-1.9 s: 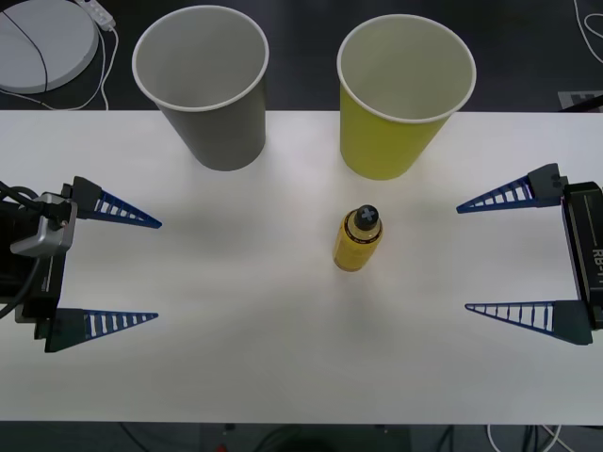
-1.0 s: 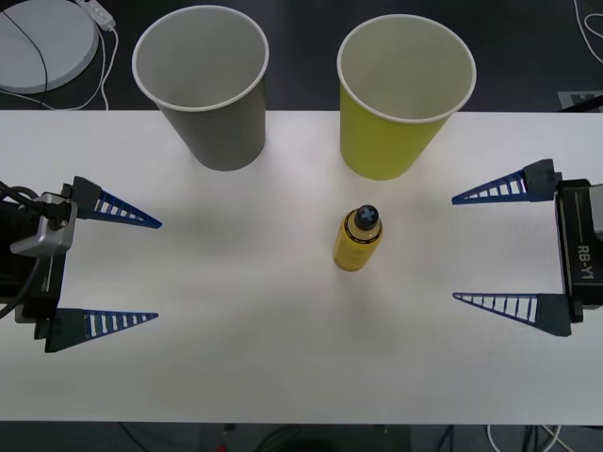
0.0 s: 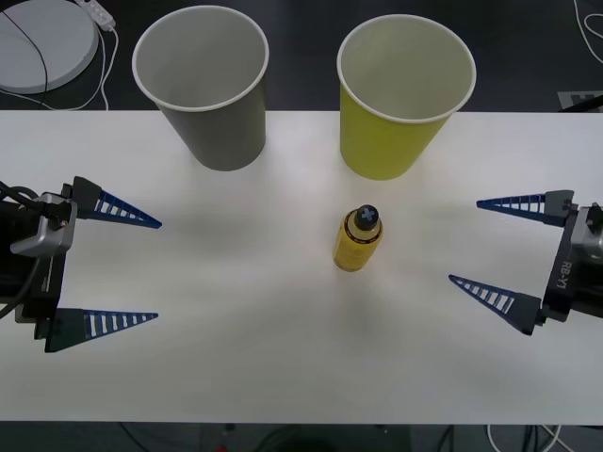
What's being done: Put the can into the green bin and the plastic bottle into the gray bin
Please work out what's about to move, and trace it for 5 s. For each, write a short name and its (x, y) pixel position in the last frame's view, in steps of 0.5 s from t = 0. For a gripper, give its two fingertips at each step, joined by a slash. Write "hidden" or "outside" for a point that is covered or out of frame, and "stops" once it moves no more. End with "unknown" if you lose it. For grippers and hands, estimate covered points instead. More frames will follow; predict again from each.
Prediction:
robot's right gripper: (453, 276)/(478, 208) (441, 281)/(473, 219) (412, 274)/(447, 218) (388, 275)/(421, 222) (363, 265)/(396, 213) (344, 261)/(378, 210) (336, 249)/(371, 201) (329, 253)/(363, 203) (334, 239)/(348, 219) (337, 235)/(344, 224) (338, 234)/(345, 222)

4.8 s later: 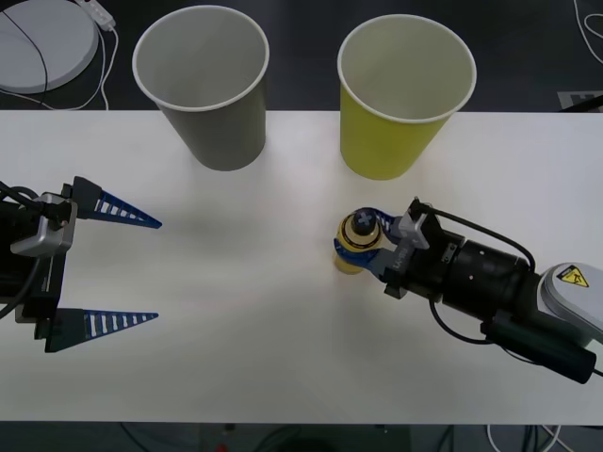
yellow plastic bottle with black cap: (357, 241) (364, 238) (372, 234) (388, 223) (401, 204) (398, 192) (393, 177) (400, 148) (407, 117) (397, 92) (362, 63)
robot's right gripper: (337, 235)/(344, 223) (342, 232)/(349, 220) (351, 228)/(358, 215) (366, 214)/(374, 201) (381, 191)/(389, 178) (371, 177)/(380, 164) (366, 163)/(374, 150) (373, 130)/(380, 117) (373, 102)/(380, 88) (368, 74)/(376, 62) (319, 48)/(327, 37)

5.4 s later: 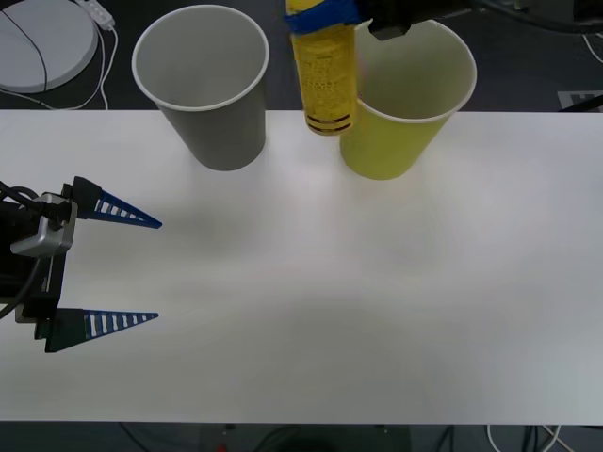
yellow plastic bottle with black cap: (322, 37) (311, 17) (295, 6) (273, 7) (249, 11) (227, 13) (213, 10) (208, 8) (204, 8) (205, 41) (208, 96)
robot's right gripper: (287, 14)/(296, 5) outside outside outside outside outside outside outside outside outside outside

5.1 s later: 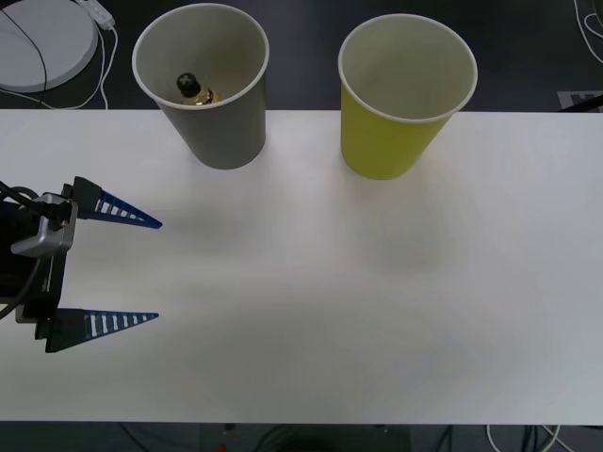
yellow plastic bottle with black cap: (209, 111) (224, 114) (220, 116) stops
robot's right gripper: outside outside (160, 1)/outside (203, 14)/outside (248, 65)/(286, 13) (278, 123)/(308, 57) (302, 167)/(327, 92) (331, 209)/(350, 129) (365, 255)/(371, 167) (408, 295)/(402, 201) (428, 318)/(422, 224)

